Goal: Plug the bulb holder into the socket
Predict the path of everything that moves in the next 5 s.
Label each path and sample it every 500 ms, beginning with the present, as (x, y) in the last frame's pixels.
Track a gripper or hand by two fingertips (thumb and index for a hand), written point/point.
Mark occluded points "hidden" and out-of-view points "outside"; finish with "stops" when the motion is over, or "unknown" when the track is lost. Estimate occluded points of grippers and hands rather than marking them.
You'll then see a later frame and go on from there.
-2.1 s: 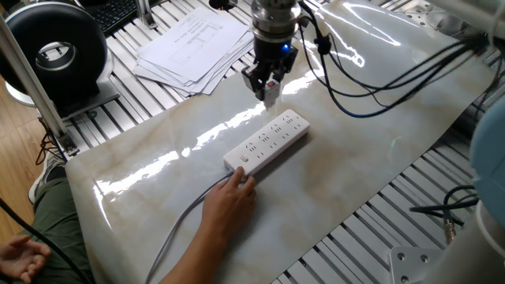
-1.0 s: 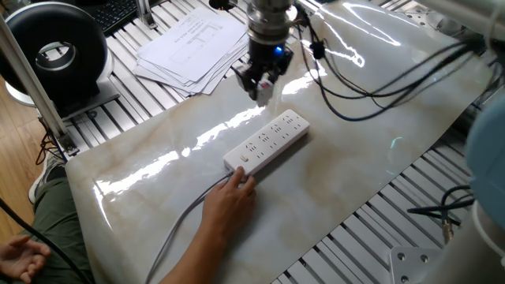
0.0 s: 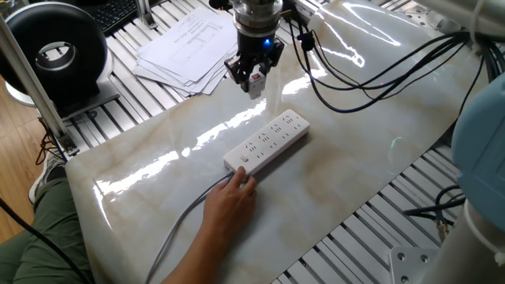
white bulb holder with red switch: (254, 84) (266, 84) (275, 95) (277, 103) (278, 108) (278, 111) (278, 112) stops
gripper: (252, 87)/(253, 86) (265, 88)/(265, 88) (273, 99)/(274, 99) (275, 107)/(275, 106) (275, 111)/(275, 110) (275, 114)/(275, 113) stops

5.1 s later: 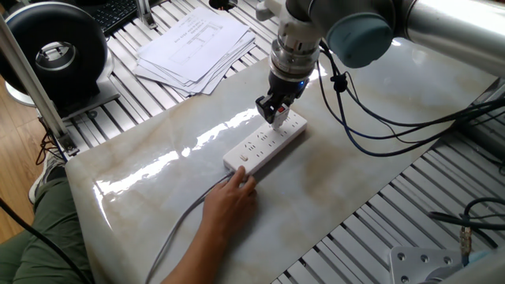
white bulb holder with red switch: (278, 116) (276, 116) (274, 115) (272, 115) (272, 115) (270, 114) stops
hand on the right: (225, 181)/(241, 166) (225, 180)/(241, 166) (224, 179)/(241, 166) (224, 178)/(241, 166) (224, 178)/(241, 166) (224, 178)/(241, 166) (223, 178)/(241, 166) (222, 178)/(238, 171) (209, 175)/(220, 174) (202, 175)/(212, 174) (201, 176)/(211, 174)
hand on the left: outside outside outside outside outside (24, 255)/(27, 262) (25, 252)/(27, 260) (18, 264)/(25, 265) (13, 265)/(22, 266) (14, 262)/(23, 265) (18, 259)/(26, 263)
gripper: (275, 117)/(275, 117) (272, 117)/(272, 116) (269, 116)/(269, 116) (267, 115)/(267, 115) (266, 114)/(268, 113) (258, 120)/(276, 107) (258, 120)/(277, 105) (269, 118)/(285, 105) (291, 94)/(291, 94) (285, 76)/(285, 76) (281, 68)/(281, 68)

